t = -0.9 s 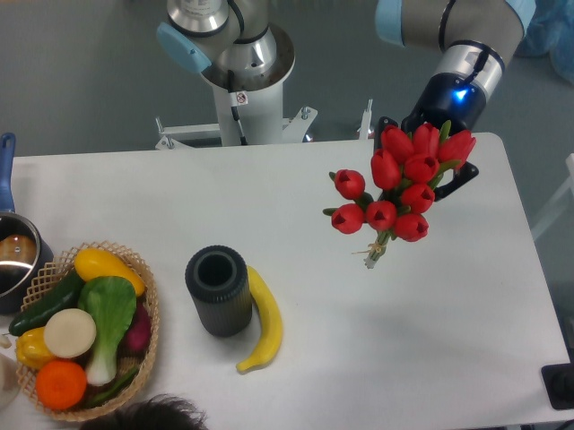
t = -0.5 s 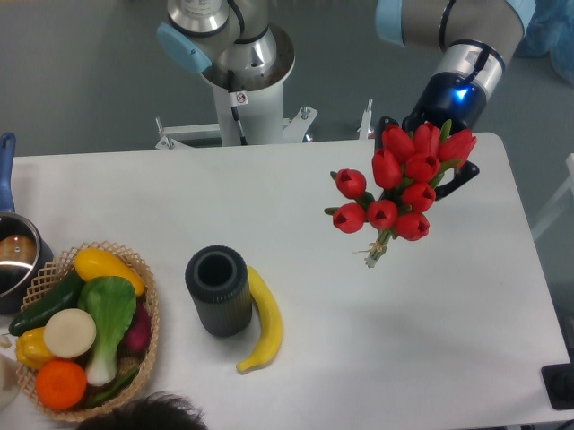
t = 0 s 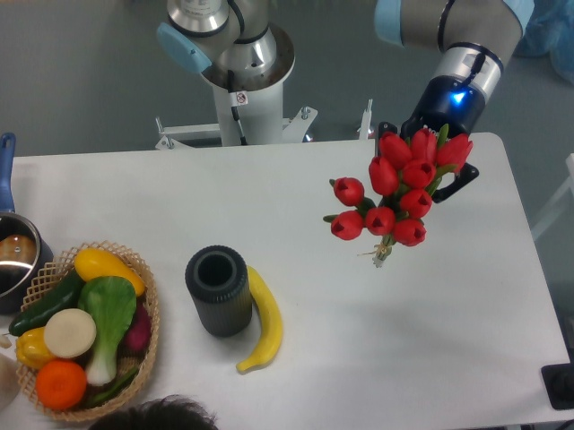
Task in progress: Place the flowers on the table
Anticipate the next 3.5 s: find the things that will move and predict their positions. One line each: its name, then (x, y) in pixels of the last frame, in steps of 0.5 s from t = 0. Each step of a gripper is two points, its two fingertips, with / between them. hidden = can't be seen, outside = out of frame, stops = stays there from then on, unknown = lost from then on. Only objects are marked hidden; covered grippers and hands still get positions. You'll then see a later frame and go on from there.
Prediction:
red tulip bouquet: (399, 193) (392, 216) (388, 236) (379, 254) (359, 279) (349, 296) (365, 301) (376, 304)
dark ribbed cylindrical vase: (220, 291) (220, 291) (220, 291) (220, 291) (220, 291) (211, 289) (202, 287) (198, 287)
gripper: (407, 220)/(381, 206) (398, 237)/(373, 227) (411, 236)/(389, 230) (410, 249)/(390, 243) (376, 277)/(358, 269) (372, 285)/(356, 276) (398, 278)/(382, 270) (417, 282)/(384, 266)

